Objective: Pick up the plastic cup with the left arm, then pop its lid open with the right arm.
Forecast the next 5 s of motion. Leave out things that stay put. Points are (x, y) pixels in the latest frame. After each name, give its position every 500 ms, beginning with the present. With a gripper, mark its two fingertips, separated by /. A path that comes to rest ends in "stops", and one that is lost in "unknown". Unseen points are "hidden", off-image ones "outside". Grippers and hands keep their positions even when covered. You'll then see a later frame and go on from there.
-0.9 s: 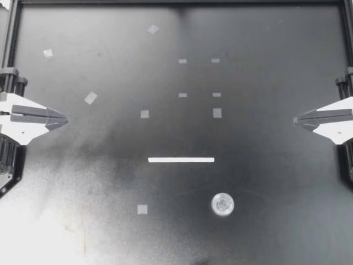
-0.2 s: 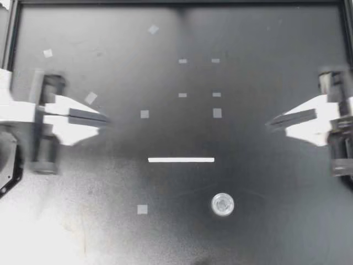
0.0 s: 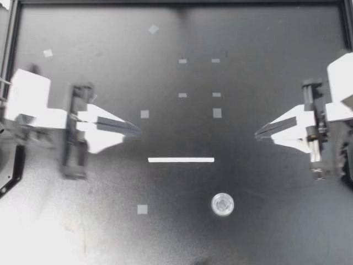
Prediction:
clear plastic cup: (222, 204) (222, 204) (222, 204) (222, 204) (222, 204) (222, 204) (224, 205) (226, 205) (223, 206) (220, 201) (204, 172)
clear plastic lid: (223, 204) (223, 204) (223, 204) (222, 204) (222, 204) (222, 204) (226, 205) (229, 205) (230, 206) (226, 202) (206, 172)
robot's left gripper: (133, 131)/(133, 131) (168, 168)/(167, 178) (182, 172)/(181, 200) (200, 182)/(198, 209) (206, 189)/(204, 215) (212, 191)/(210, 218) (213, 191)/(211, 218) (217, 191)/(215, 218) (219, 192)/(217, 218) (218, 199)/(217, 211) (187, 157)/(187, 171)
robot's right gripper: (263, 132)/(263, 132) (244, 175)/(244, 175) (235, 189)/(235, 189) (234, 198)/(234, 198) (232, 200)/(232, 200) (232, 201)/(232, 201) (235, 201)/(235, 201) (236, 202)/(236, 202) (234, 203)/(234, 203) (234, 203)/(234, 203) (267, 185)/(255, 164)

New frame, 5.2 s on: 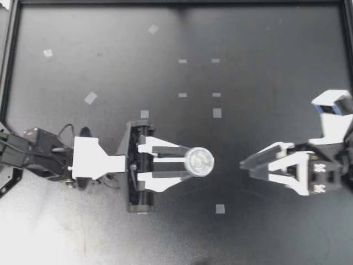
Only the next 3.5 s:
clear plastic cup: (199, 162) (208, 165) stops
clear plastic lid: (200, 162) (209, 164) (208, 189) (215, 234) (222, 240) stops
robot's left gripper: (188, 154)/(189, 168) (197, 157)/(198, 171) stops
robot's right gripper: (263, 171)/(248, 160) (245, 167)/(228, 158) (279, 165)/(246, 149) (273, 178)/(261, 133) (265, 181)/(255, 138) (270, 181)/(261, 140) (279, 179)/(268, 136) (277, 180)/(266, 138)

